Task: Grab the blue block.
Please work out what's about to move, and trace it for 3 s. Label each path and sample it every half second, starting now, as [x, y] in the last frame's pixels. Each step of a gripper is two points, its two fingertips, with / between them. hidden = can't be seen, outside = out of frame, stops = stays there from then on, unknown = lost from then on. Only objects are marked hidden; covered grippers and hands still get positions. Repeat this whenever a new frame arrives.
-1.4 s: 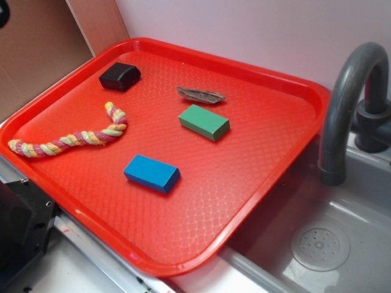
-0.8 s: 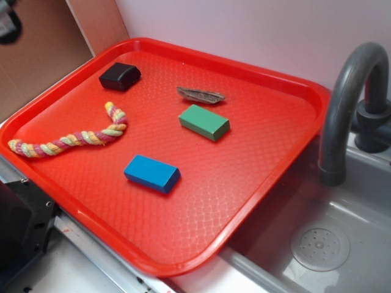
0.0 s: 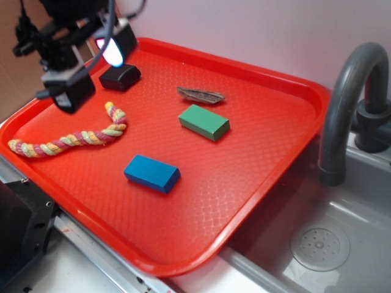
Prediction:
blue block: [152, 174] [152, 174] [152, 174] [151, 178] [152, 180] [141, 102] [111, 40]
robot's right gripper: [121, 58]/[91, 92] [152, 106]/[112, 137] [166, 148]/[132, 182] [174, 168]/[144, 205] [168, 171]/[147, 200] [158, 95]/[151, 124] [72, 5]/[85, 19]

